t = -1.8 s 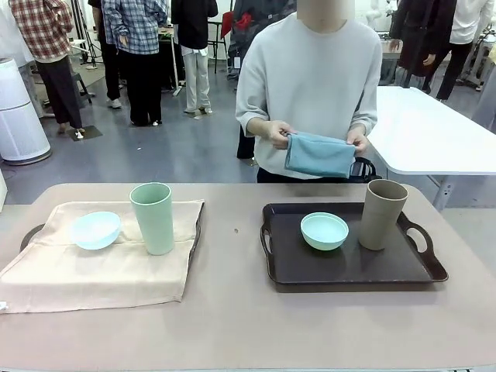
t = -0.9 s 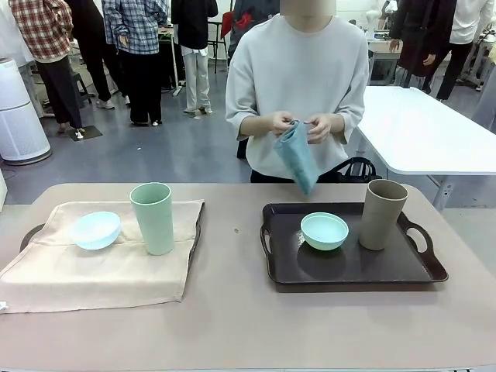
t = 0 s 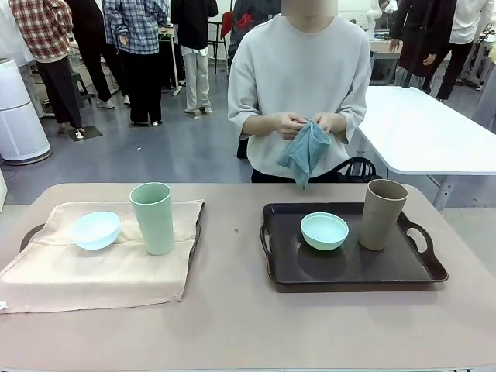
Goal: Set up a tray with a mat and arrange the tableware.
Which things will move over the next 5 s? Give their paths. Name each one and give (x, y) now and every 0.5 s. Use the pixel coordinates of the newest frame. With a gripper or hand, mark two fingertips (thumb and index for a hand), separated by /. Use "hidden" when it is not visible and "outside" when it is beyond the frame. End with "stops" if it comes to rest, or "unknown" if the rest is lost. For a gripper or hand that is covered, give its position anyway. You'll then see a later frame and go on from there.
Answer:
blue cloth mat: (305, 152) (305, 153) (311, 161) (310, 166) (305, 165) (306, 162) (309, 160) (311, 158) (313, 156) (315, 154) (316, 148)
hand on the left: (305, 120)/(302, 126) (305, 121)/(302, 126) (289, 124)/(286, 129) (274, 121)/(273, 126) (281, 107)/(276, 113) (301, 99)/(295, 106) (303, 97)/(298, 104) (301, 96)/(297, 103) (300, 99)/(296, 104) (298, 102)/(294, 107) (279, 99)/(276, 104)
hand on the right: (314, 119)/(319, 127) (315, 120)/(319, 127) (334, 127)/(339, 133) (351, 144)/(358, 148) (347, 160)/(355, 166) (328, 131)/(331, 139) (325, 112)/(326, 119) (325, 98)/(326, 104) (328, 98)/(329, 103) (331, 102)/(333, 106) (354, 99)/(354, 104)
robot's left gripper: outside (66, 119)/(33, 132) (130, 148)/(96, 144) (183, 169)/(150, 161) (175, 168)/(142, 161) (238, 176)/(198, 170) (294, 192)/(252, 192) (310, 186)/(271, 189) (314, 185)/(274, 189) (325, 195)/(287, 204) (314, 208)/(277, 218)
robot's right gripper: outside outside/(484, 149) (488, 181)/(449, 171) (477, 190)/(445, 180) (476, 187)/(445, 179) (440, 167)/(429, 168) (431, 174)/(440, 184) (430, 178)/(441, 190) (427, 186)/(441, 201) (421, 197)/(436, 218) (402, 204)/(414, 226)

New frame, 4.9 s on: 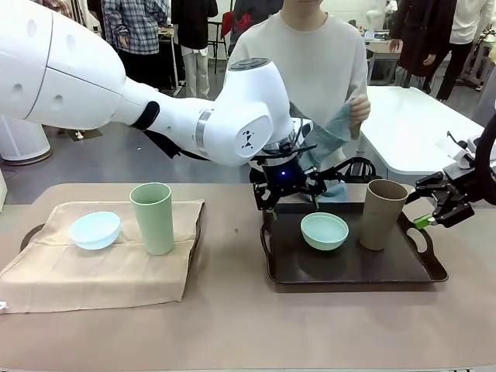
blue cloth mat: (317, 150) (312, 139) (307, 128) (303, 122) (298, 126) (297, 132) (300, 136) (301, 142) (303, 144) (307, 141) (319, 165)
mint green bowl: (325, 231) (325, 231) (325, 231) (326, 231) (328, 230) (329, 229) (328, 229) (327, 229) (328, 219) (330, 201) (336, 156)
tall brown cup: (382, 215) (382, 215) (380, 213) (376, 212) (376, 212) (375, 213) (373, 215) (373, 216) (384, 202) (402, 178) (426, 132)
hand on the left: (285, 101)/(281, 106) (256, 91)/(253, 95) (239, 75)/(239, 78) (252, 63)/(256, 66) (281, 69)/(284, 72) (295, 78)/(298, 82) (296, 92)/(299, 96) (272, 96)/(275, 102) (253, 102)/(254, 110) (247, 114)/(248, 122) (257, 145)/(255, 153)
hand on the right: (350, 102)/(351, 106) (367, 91)/(364, 97) (374, 71)/(369, 79) (354, 58)/(349, 65) (312, 76)/(309, 81) (304, 85)/(297, 91) (307, 95)/(301, 101) (330, 100)/(326, 105) (360, 99)/(355, 105) (384, 97)/(378, 104) (394, 143)/(397, 149)
robot's left gripper: (315, 207)/(278, 217) (313, 217)/(276, 224) (319, 229)/(282, 232) (314, 236)/(277, 237) (315, 231)/(280, 233) (324, 223)/(289, 226) (312, 230)/(299, 232) (308, 228)/(307, 228) (308, 226)/(306, 226) (307, 205)/(306, 205) (308, 156)/(306, 157)
robot's right gripper: (404, 203)/(416, 225) (399, 201)/(410, 223) (387, 208)/(394, 229) (375, 209)/(382, 230) (369, 213)/(377, 233) (366, 224)/(375, 242) (362, 231)/(365, 239) (363, 230)/(368, 239) (364, 225)/(373, 240) (387, 192)/(396, 209) (412, 143)/(422, 161)

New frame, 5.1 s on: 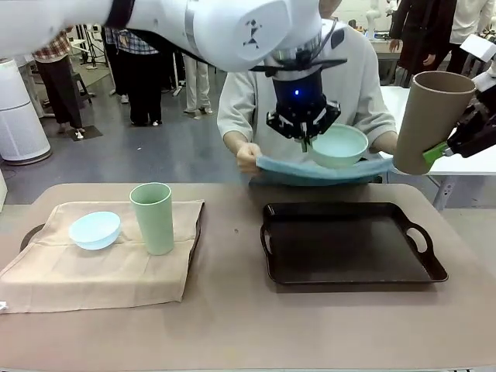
blue cloth mat: (322, 171) (350, 201) (354, 246) (352, 257) stops
mint green bowl: (338, 146) (337, 150) (338, 150) (338, 150) (338, 150) (338, 150) (338, 150) (330, 171) (322, 215) (320, 225) (319, 226)
tall brown cup: (432, 122) (433, 121) (433, 121) (433, 121) (433, 121) (433, 121) (433, 121) (422, 146) (396, 195) (389, 207) (387, 209)
hand on the left: (260, 153)/(257, 160) (265, 191)/(263, 201) (274, 246)/(268, 257) (261, 222)/(255, 235) (258, 202)/(253, 213) (257, 184)/(254, 191) (256, 180)/(251, 186) (261, 184)/(255, 190) (260, 185)/(255, 191) (253, 185)/(248, 191) (243, 184)/(239, 190)
hand on the right: (395, 154)/(401, 160) (445, 184)/(456, 190) (466, 249)/(481, 253) (419, 222)/(435, 235) (395, 202)/(406, 214) (376, 183)/(381, 191) (352, 180)/(356, 186) (353, 184)/(357, 190) (354, 184)/(357, 190) (345, 184)/(349, 190) (331, 184)/(336, 190)
robot's left gripper: (309, 147)/(307, 147) (309, 152)/(307, 152) (310, 151)/(308, 151) (310, 151)/(308, 151) (310, 151)/(308, 151) (310, 151)/(308, 151) (310, 151)/(308, 151) (306, 165)/(304, 166) (296, 220)/(294, 220) (297, 225)/(295, 225) (296, 226)/(294, 226)
robot's right gripper: (413, 139)/(423, 158) (414, 139)/(425, 157) (413, 139)/(424, 157) (413, 139)/(424, 157) (413, 139)/(424, 157) (413, 139)/(424, 157) (413, 139)/(424, 157) (407, 154)/(419, 173) (382, 210)/(392, 228) (376, 217)/(386, 235) (375, 219)/(385, 238)

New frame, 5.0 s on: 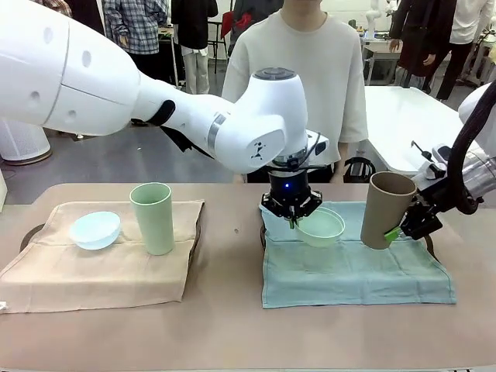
tall brown cup: (387, 209) (383, 219) (381, 222) stops
robot's left gripper: (296, 226)/(294, 226) (296, 224)/(294, 224) (294, 230)/(293, 230) (310, 228)/(280, 228) (307, 223)/(283, 223) (302, 215)/(272, 213) (274, 179)/(241, 173) (243, 154)/(207, 147) stops
robot's right gripper: (375, 219)/(385, 238) (372, 223)/(382, 245) (369, 230)/(379, 251) (370, 228)/(381, 251) (394, 226)/(402, 247) (431, 198)/(426, 212) (456, 190)/(431, 201) (451, 163)/(423, 175) (454, 155)/(426, 168) stops

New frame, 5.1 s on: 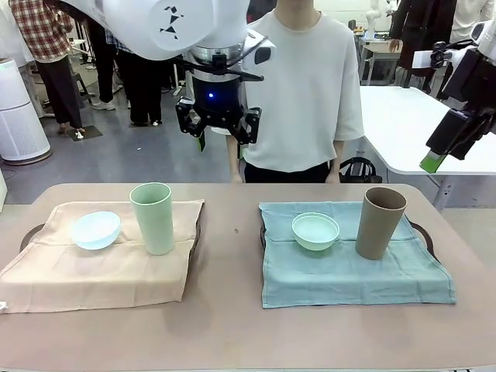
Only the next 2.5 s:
robot's left gripper: (238, 154)/(202, 148) (187, 162)/(153, 162) (80, 149)/(41, 164) (8, 151)/outside (0, 153)/outside outside
robot's right gripper: (457, 159)/(429, 170) (486, 186)/(452, 192) outside outside outside outside

